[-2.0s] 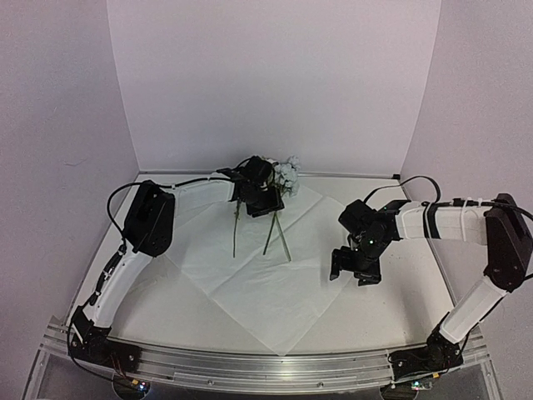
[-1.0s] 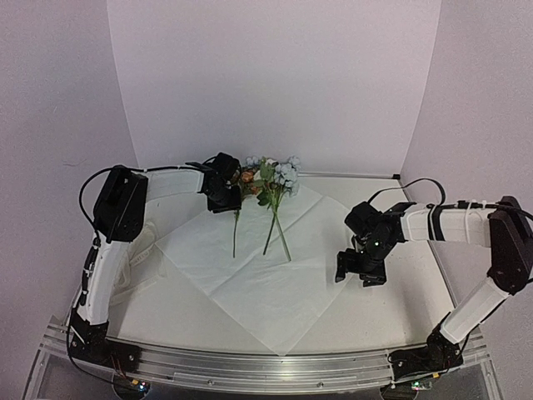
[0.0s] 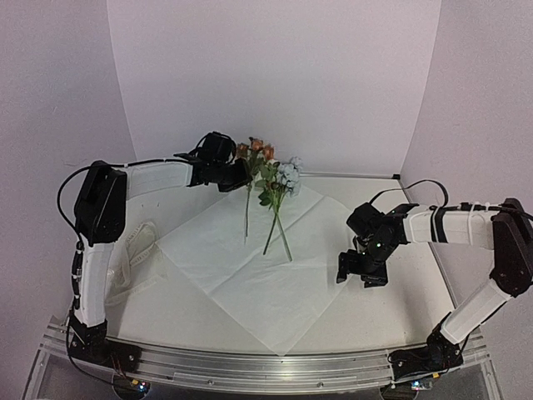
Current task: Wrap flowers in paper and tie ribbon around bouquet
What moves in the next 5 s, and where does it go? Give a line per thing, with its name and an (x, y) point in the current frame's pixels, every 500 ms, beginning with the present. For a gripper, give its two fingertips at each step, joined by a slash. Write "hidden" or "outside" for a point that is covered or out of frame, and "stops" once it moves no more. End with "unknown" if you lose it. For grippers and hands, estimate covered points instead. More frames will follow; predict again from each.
orange flower stem: (252, 172) (255, 176) (258, 180) (261, 184) (258, 187) (253, 188) stops
left gripper: (252, 177)/(248, 181) (255, 185)/(251, 189) (259, 192)/(255, 196) (263, 199)/(258, 204) (256, 203)/(248, 210) (242, 205)/(229, 215) (220, 216)/(204, 229) (208, 224)/(193, 236) (207, 224)/(192, 236) (210, 233)/(197, 244) (216, 248)/(206, 257)
right gripper: (337, 283)/(366, 287) (339, 284)/(368, 288) (341, 285)/(370, 290) (343, 286)/(372, 291) (332, 295)/(357, 302) (313, 311)/(331, 319) (284, 334)/(302, 342) (269, 345)/(290, 355) (266, 344)/(286, 354) stops

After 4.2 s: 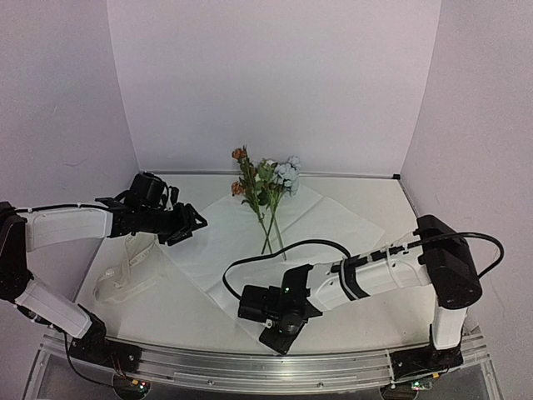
orange flower stem: (251, 189) (251, 189) (251, 189) (251, 189) (251, 189) (250, 190) (248, 191) (247, 193) (248, 197) (248, 202) (248, 202)
white wrapping paper: (272, 253) (272, 253) (272, 252) (273, 252) (273, 251) (271, 251) (267, 251) (266, 254) (268, 261) (267, 268) (267, 269)
left gripper: (207, 223)/(192, 236) (212, 238)/(200, 248) (218, 253)/(209, 261) (223, 268)/(217, 273) (228, 282)/(226, 286) (229, 284)/(228, 287) (225, 280)/(224, 284) (219, 284)/(214, 292) (205, 279)/(195, 294) (195, 269)/(183, 278) (212, 266)/(202, 273)
right gripper: (265, 343)/(284, 354) (266, 341)/(285, 352) (266, 339)/(286, 350) (267, 336)/(287, 348) (268, 334)/(288, 347) (270, 341)/(290, 351) (273, 351)/(292, 357) (275, 355)/(293, 359) (271, 356)/(288, 360) (271, 354)/(281, 355) (270, 352)/(280, 353)

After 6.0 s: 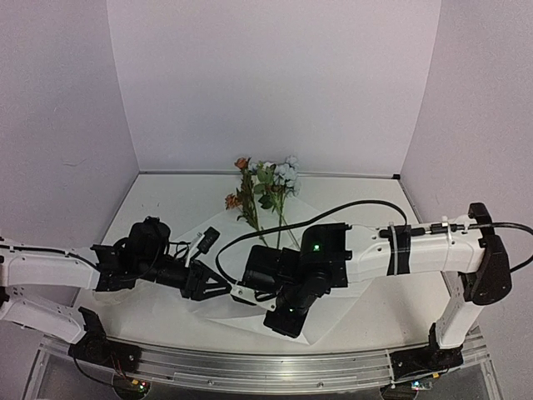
left gripper: (232, 287)/(229, 292) (252, 293)/(243, 305) (257, 294)/(248, 310) (245, 301)/(242, 317) (243, 305)/(243, 317) (246, 310)/(246, 314) (246, 312)/(245, 316) (245, 313)/(244, 316) (246, 311)/(245, 315) (247, 311)/(246, 314) (247, 323)/(246, 326)
right gripper: (278, 331)/(286, 334) (277, 327)/(284, 330) (277, 325)/(283, 328) (277, 322)/(283, 324) (275, 320)/(281, 322) (275, 315)/(281, 317) (280, 269)/(292, 271) (284, 233)/(301, 236) (284, 239)/(300, 241) (285, 244)/(299, 246) (287, 243)/(301, 243)

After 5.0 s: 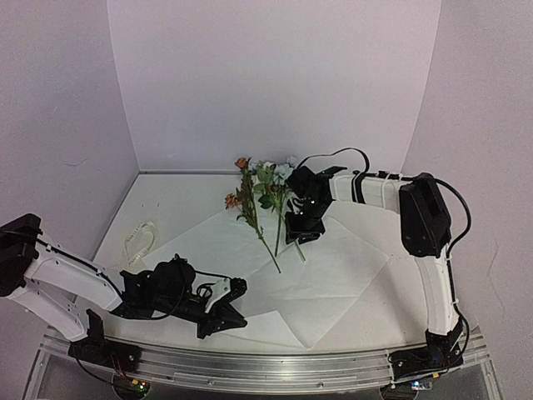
blue flower stem: (281, 188) (283, 188) (283, 188) (283, 189) (284, 190) (284, 190) (288, 195) (282, 197) (278, 201) (274, 206) (273, 209)
leafy white flower stem: (274, 198) (277, 198) (278, 193) (267, 212) (267, 212) (267, 212) (266, 215) (261, 219) stops
left gripper: (247, 323)/(246, 326) (247, 325)/(245, 328) (249, 323)/(247, 326) (242, 300)/(248, 323) (233, 278)/(230, 293) (225, 261)/(212, 269) (225, 262)/(208, 273) stops
right gripper: (287, 243)/(301, 243) (290, 249)/(295, 248) (281, 245)/(287, 245) (264, 257)/(286, 259) (270, 236)/(287, 239) (277, 219)/(287, 222) (282, 229)/(288, 229) (283, 225)/(289, 225) (275, 231)/(282, 231) (267, 237)/(274, 238) (263, 248)/(273, 250)

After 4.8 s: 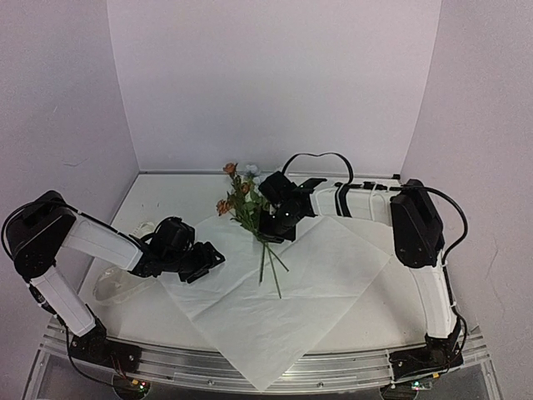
orange flower stem: (244, 208) (243, 209) (243, 209) (243, 209) (247, 214) (249, 217) stops
blue flower stem: (272, 208) (275, 209) (276, 209) (276, 209) (279, 212) (282, 214) stops
leafy white flower stem: (260, 221) (261, 222) (261, 223) (261, 223) (264, 224) (266, 227) (266, 232) stops
left gripper: (225, 260)/(208, 272) (223, 262)/(206, 273) (222, 262)/(206, 273) (221, 263)/(205, 274) (221, 263)/(206, 274) (222, 260)/(207, 271) (225, 252)/(207, 264) (204, 246)/(187, 258) (171, 230)/(156, 243) (171, 226)/(156, 239) (173, 226)/(158, 239)
right gripper: (262, 240)/(270, 242) (263, 256)/(277, 260) (277, 256)/(288, 256) (278, 271)/(285, 270) (281, 279)/(287, 278) (283, 286)/(294, 284) (285, 291)/(310, 285) (258, 366)/(282, 376) (237, 398)/(258, 398) (239, 395)/(252, 396) (251, 362)/(260, 363)

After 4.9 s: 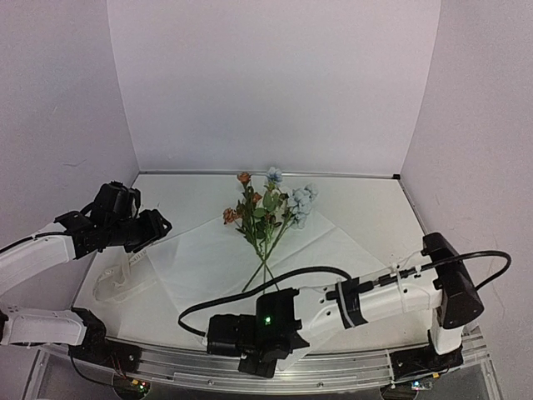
white wrapping paper: (265, 280) (266, 267) (268, 261) (271, 257) stops
left gripper: (172, 227)/(157, 239) (184, 224)/(170, 237) (203, 240)/(190, 251) (230, 273)/(219, 281) (229, 281)/(223, 287) (232, 279)/(225, 284) (234, 280)/(227, 286) (233, 281)/(227, 286) (262, 280)/(256, 286) (269, 294)/(264, 300) (257, 296)/(252, 302)
right gripper: (251, 373)/(260, 374) (252, 291)/(260, 293) (256, 254)/(263, 257) (262, 246)/(269, 249) (260, 247)/(279, 252) (285, 254)/(316, 251) (279, 292)/(305, 298) (284, 298)/(306, 305) stops

